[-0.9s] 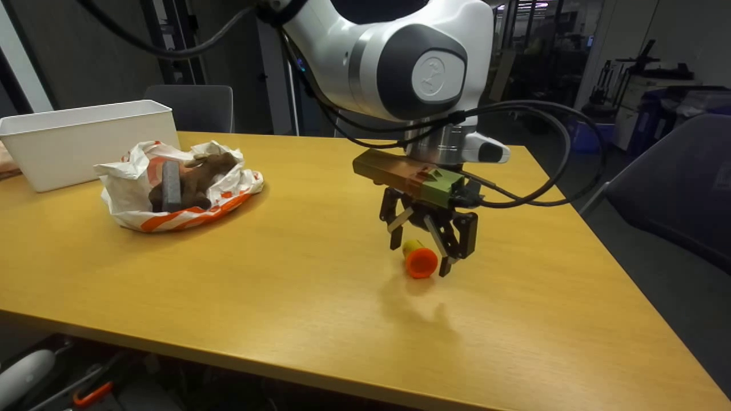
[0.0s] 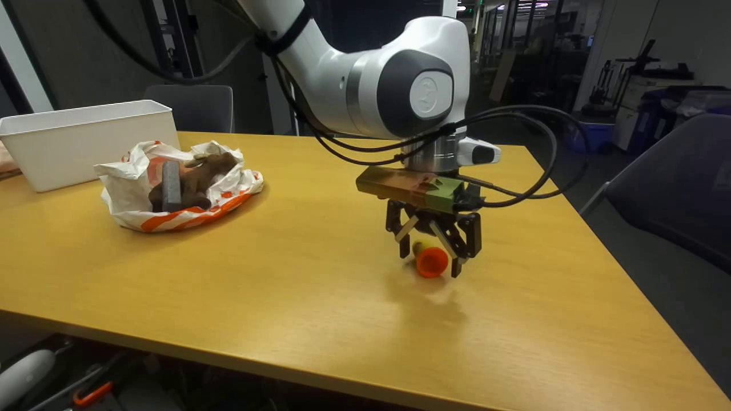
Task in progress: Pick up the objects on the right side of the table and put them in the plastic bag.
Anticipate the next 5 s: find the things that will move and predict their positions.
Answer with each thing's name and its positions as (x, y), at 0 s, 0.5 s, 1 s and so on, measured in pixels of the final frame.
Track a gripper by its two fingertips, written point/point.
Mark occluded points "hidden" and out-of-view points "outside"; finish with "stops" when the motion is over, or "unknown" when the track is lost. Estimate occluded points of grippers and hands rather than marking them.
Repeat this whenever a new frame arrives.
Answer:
yellow tub with orange lid: (429, 258) (432, 255) (437, 255) (418, 243) (358, 213) (293, 193) (249, 177) (219, 162) (208, 167) (190, 185) (183, 191)
gray block: (171, 186) (171, 186) (171, 186) (171, 186) (171, 186) (171, 186) (171, 186) (171, 186) (171, 186) (166, 188) (157, 186)
gripper: (456, 275)/(407, 259) (450, 274)/(420, 265) (453, 276)/(426, 267) (440, 264)/(414, 257) (370, 228)/(346, 226) (310, 207)/(288, 209) (265, 191)/(245, 195) (233, 173)/(210, 173) (222, 180)/(197, 177) (204, 203)/(179, 201) (198, 198)/(171, 199)

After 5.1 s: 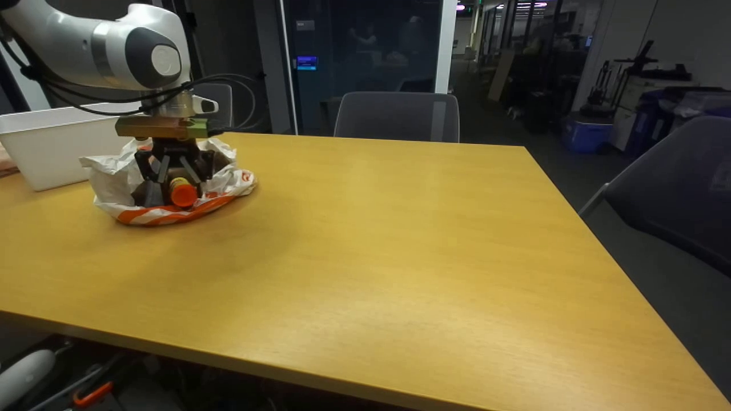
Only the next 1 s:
gripper: (199, 197)/(169, 199) (204, 196)/(160, 197) (189, 181)/(147, 182)

